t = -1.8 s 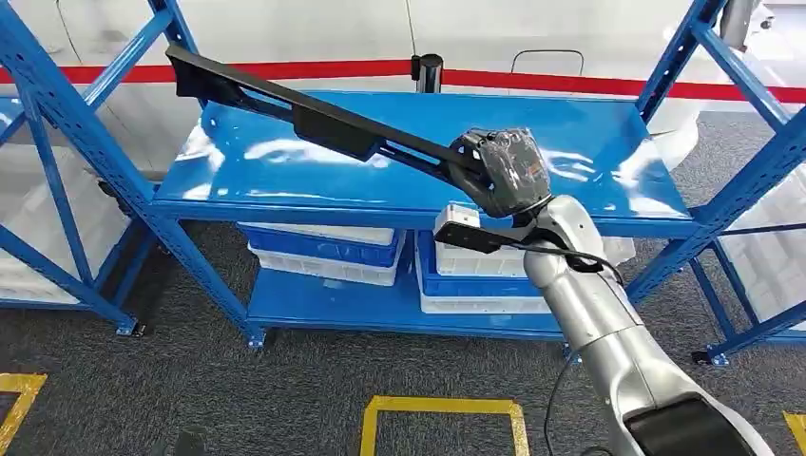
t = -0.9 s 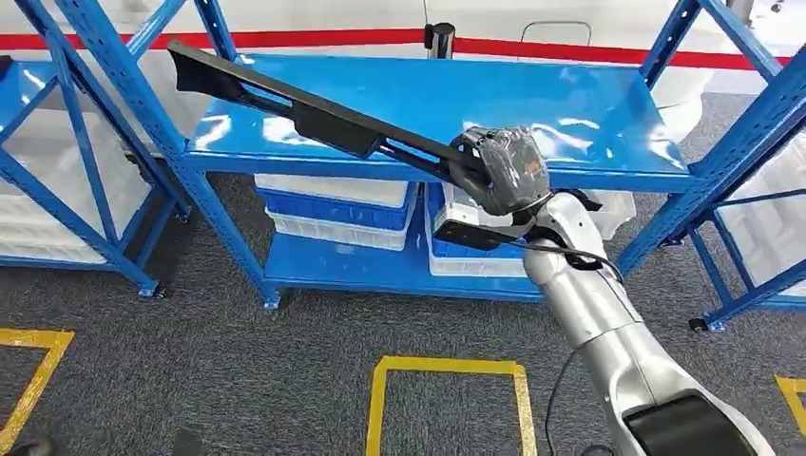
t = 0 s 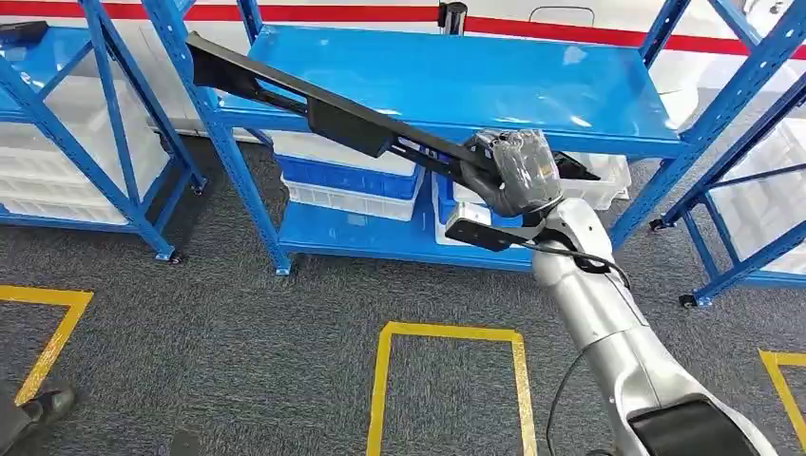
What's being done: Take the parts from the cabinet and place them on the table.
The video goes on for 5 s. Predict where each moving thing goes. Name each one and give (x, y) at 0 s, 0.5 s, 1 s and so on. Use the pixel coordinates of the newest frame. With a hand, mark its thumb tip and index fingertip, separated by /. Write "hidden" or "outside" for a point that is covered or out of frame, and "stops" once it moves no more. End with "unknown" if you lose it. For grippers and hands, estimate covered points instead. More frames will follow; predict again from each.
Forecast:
black plastic license plate holder: (351, 123) (345, 127) (334, 126) (314, 141) (298, 165) (288, 179) (275, 193) (273, 199) (283, 196) (285, 195) (290, 188)
right robot hand: (462, 168)/(469, 144) (457, 170)/(463, 146) (447, 169)/(453, 146) (429, 180)/(438, 155) (412, 193)/(420, 168) (402, 203)/(407, 177) (392, 211)/(397, 184) (392, 215)/(395, 188) (398, 215)/(402, 188) (398, 214)/(402, 188) (401, 209)/(405, 183)

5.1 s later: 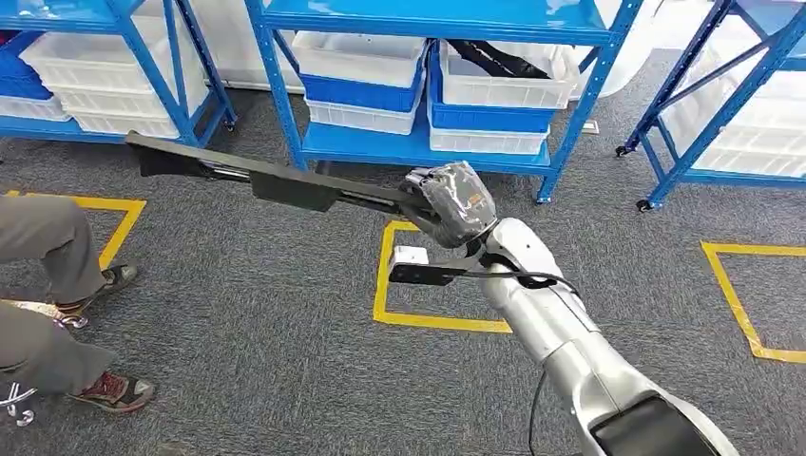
black plastic license plate holder: (291, 186) (296, 182) (301, 178) (298, 173) (297, 173) (299, 171) (310, 166) (335, 157) (361, 152) (383, 154) (383, 156)
right robot hand: (402, 208)/(405, 181) (406, 207)/(411, 181) (411, 205)/(416, 180) (406, 202)/(411, 177) (407, 201)/(413, 175) (410, 200)/(415, 175) (419, 196)/(424, 172) (440, 191)/(445, 168) (462, 194)/(469, 171) (482, 200)/(489, 178) (482, 203)/(489, 180)

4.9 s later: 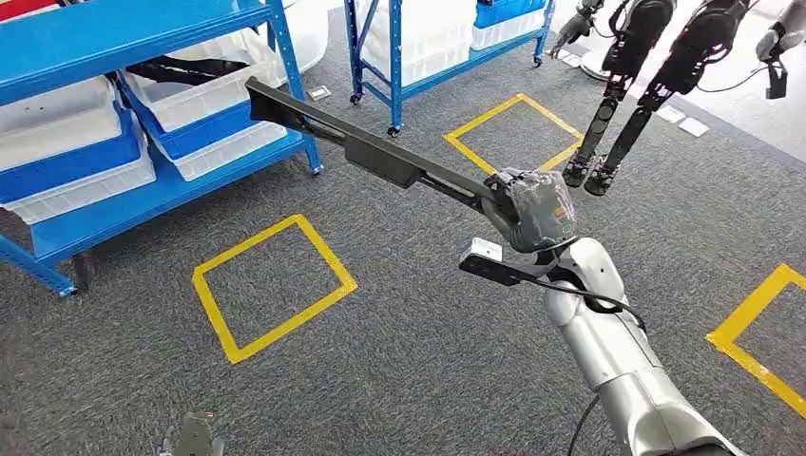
black plastic license plate holder: (383, 156) (383, 156) (408, 165) (426, 173) (424, 173) (416, 170) (423, 165) (433, 163) stops
right robot hand: (482, 203)/(489, 180) (482, 203)/(489, 180) (505, 215)/(511, 193) (521, 226)/(527, 205) (519, 227)/(525, 206) (513, 222)/(519, 200) (521, 217)/(528, 195) (531, 214)/(539, 192) (535, 215)/(543, 194) (533, 211)/(540, 189) (533, 205)/(540, 184)
left robot hand: (219, 442)/(206, 418) (219, 442)/(206, 418) (229, 432)/(215, 407) (236, 425)/(221, 400) (231, 424)/(217, 401) (229, 427)/(215, 406) (232, 425)/(217, 404) stops

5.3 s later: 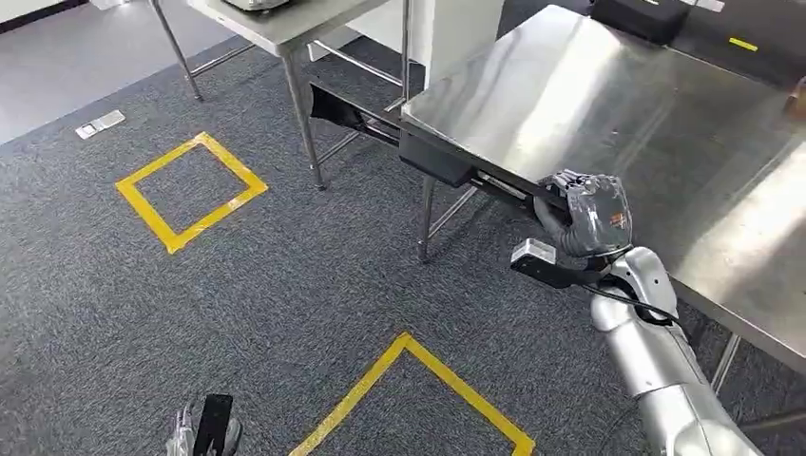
robot's right hand: (561, 190) (557, 188) (557, 186) (561, 188) (563, 181) (559, 180) (559, 180) (556, 181) (545, 183) stops

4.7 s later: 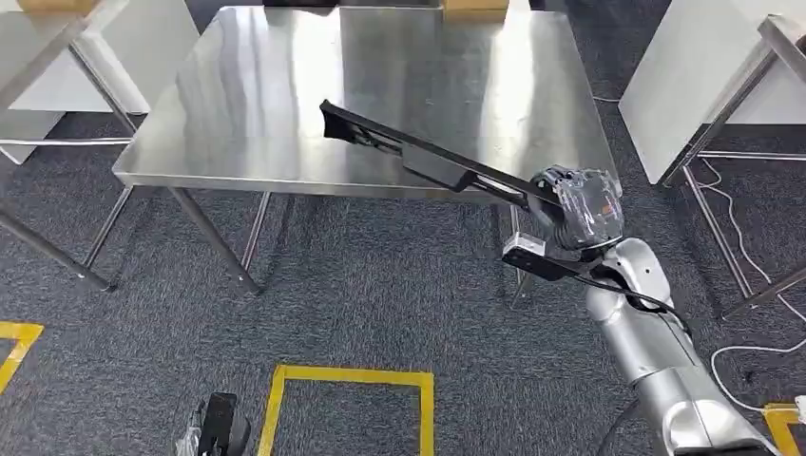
black plastic license plate holder: (438, 164) (433, 168) (426, 173) (400, 181) (359, 186) (342, 186) (336, 190) (336, 190) (338, 192) stops
right robot hand: (529, 200)/(535, 178) (522, 203)/(528, 180) (511, 206)/(517, 183) (481, 207)/(486, 183) (445, 200)/(450, 176) (429, 194)/(434, 170) (424, 198)/(429, 174) (424, 199)/(429, 175) (425, 201)/(430, 176) (427, 204)/(432, 179) (429, 208)/(434, 183)

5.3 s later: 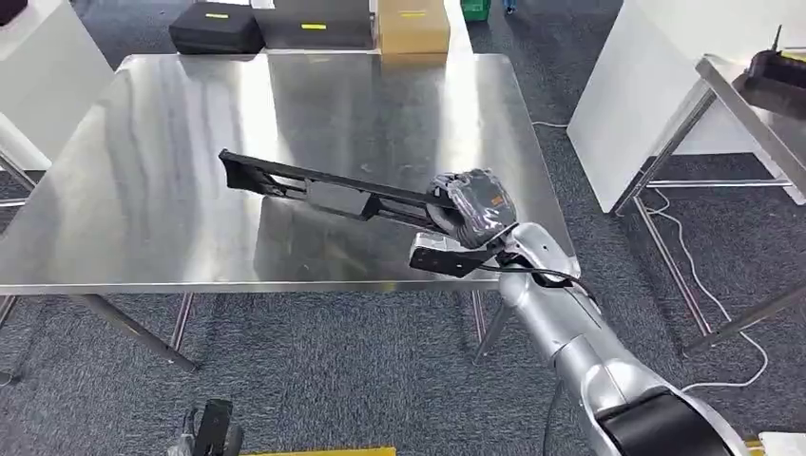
black plastic license plate holder: (339, 196) (337, 195) (335, 194) (315, 205) (290, 219) (266, 233) (273, 233) (283, 215) (289, 211) (295, 211) (296, 212)
right robot hand: (428, 209)/(433, 184) (426, 209)/(432, 184) (425, 209)/(430, 184) (406, 218)/(410, 191) (384, 229)/(387, 201) (361, 239)/(363, 210) (377, 237)/(370, 209) (415, 235)/(404, 171) (521, 209)/(530, 131) (643, 177)/(679, 94) (701, 225)/(742, 149)

